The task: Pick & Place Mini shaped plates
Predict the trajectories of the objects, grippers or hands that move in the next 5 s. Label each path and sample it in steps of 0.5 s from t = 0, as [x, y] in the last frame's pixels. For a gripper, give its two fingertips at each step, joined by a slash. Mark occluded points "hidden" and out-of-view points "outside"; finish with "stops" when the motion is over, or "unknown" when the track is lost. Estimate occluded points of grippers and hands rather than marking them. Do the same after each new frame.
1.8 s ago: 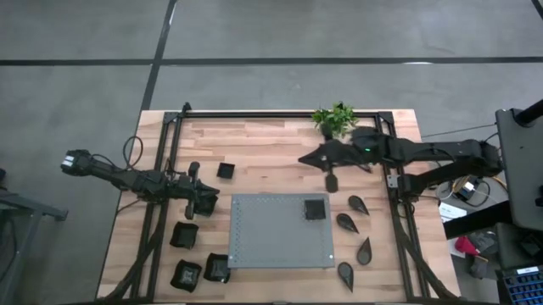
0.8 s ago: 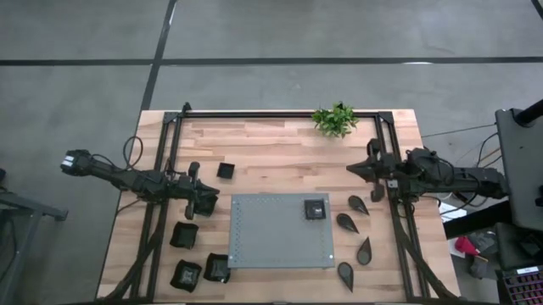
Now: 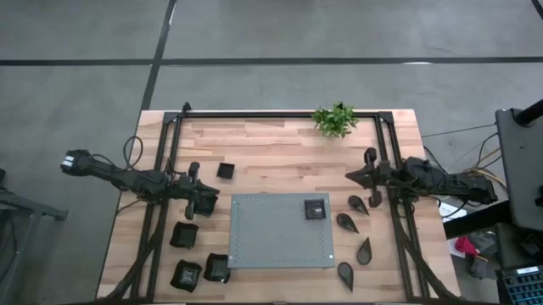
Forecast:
robot's left gripper: [219, 192]/[219, 192] [219, 192]/[219, 192] [219, 192]/[219, 192] [219, 186]/[219, 186] [217, 177]/[218, 179] [216, 173]/[219, 180] [223, 171]/[225, 178] [225, 171]/[226, 178] [226, 170]/[227, 176] stops

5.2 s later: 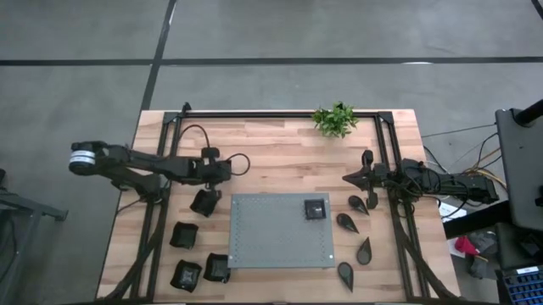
small square black plate: [224, 168] [227, 162] [244, 169] [261, 179] [274, 180] [288, 182] [292, 175] [292, 172] [291, 175] [291, 178] [291, 180]
robot's left gripper: [226, 170]/[226, 170] [229, 165]/[229, 165] [246, 174]/[246, 174] [260, 184]/[260, 184] [272, 185]/[272, 185] [286, 187]/[286, 187] [289, 176]/[289, 176] [290, 174]/[290, 174] [288, 178]/[288, 178] stops
robot's right gripper: [342, 178]/[342, 178] [342, 178]/[342, 178] [342, 178]/[342, 178] [342, 178]/[342, 178] [342, 178]/[342, 178] [343, 176]/[343, 176] [351, 169]/[351, 169] [339, 170]/[339, 167] [315, 173]/[314, 168] [300, 180]/[299, 176] [299, 180]/[298, 177]

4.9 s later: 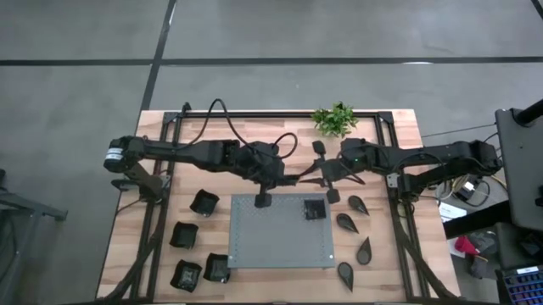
small square black plate: [291, 180] [291, 181] [293, 181] [294, 181] [295, 181] [300, 175] [305, 186] [311, 197] [316, 208] stops
robot's left gripper: [288, 181]/[288, 181] [289, 180]/[289, 180] [290, 180]/[290, 180] [291, 179]/[291, 179] [292, 173]/[292, 176] [290, 167]/[290, 178] [286, 170]/[286, 180] [278, 169]/[278, 179] stops
robot's right gripper: [299, 181]/[297, 177] [299, 181]/[299, 180] [301, 185]/[300, 183] [301, 186]/[300, 183] [302, 183]/[302, 183] [309, 178]/[309, 178] [315, 186]/[315, 186] [315, 203]/[315, 203] [316, 212]/[316, 212] [316, 210]/[316, 210] [316, 213]/[316, 207]

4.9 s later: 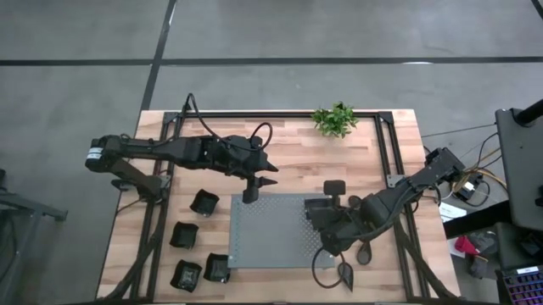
robot's left gripper: [277, 168]/[277, 179] [264, 188]/[263, 198] [255, 205]/[254, 216] [250, 200]/[250, 212] [245, 191]/[246, 203] [228, 186]/[228, 197] [215, 185]/[213, 196] [208, 188]/[206, 198] [210, 190]/[208, 200] [212, 193]/[209, 203] [212, 194]/[210, 204]
robot's right gripper: [316, 212]/[316, 207] [316, 211]/[316, 204] [318, 213]/[318, 213] [336, 202]/[336, 202] [349, 192]/[349, 192] [355, 194]/[359, 190] [360, 197]/[364, 195] [360, 199]/[364, 197] [362, 204]/[367, 201] [363, 206]/[367, 203] [362, 207]/[365, 205]

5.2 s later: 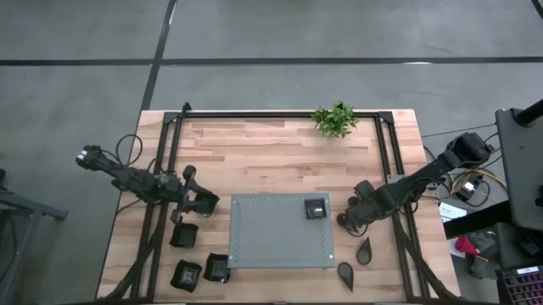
black teardrop plate: [358, 204] [357, 204] [354, 201] [352, 195] [343, 190] [319, 208] [309, 235] [308, 244] stops
robot's right gripper: [362, 206]/[365, 205] [362, 205]/[363, 205] [358, 204]/[359, 204] [360, 194]/[360, 194] [353, 185]/[353, 185] [324, 204]/[324, 204] [314, 235]/[314, 235] [313, 240]/[313, 239] [314, 237]/[314, 237] stops

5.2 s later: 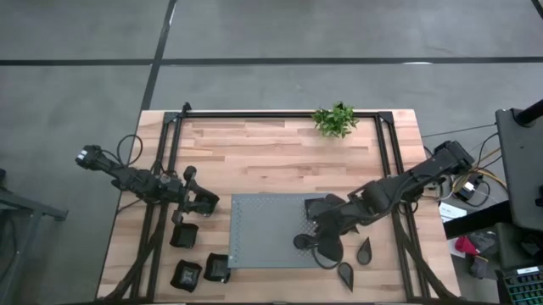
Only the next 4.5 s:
robot's right gripper: [314, 238]/[315, 233] [332, 241]/[333, 237] [349, 252]/[349, 248] [354, 249]/[353, 245] [361, 249]/[360, 246] [363, 249]/[362, 246] [362, 251]/[361, 247] [363, 252]/[362, 249] [365, 251]/[365, 250] [374, 249]/[374, 249]

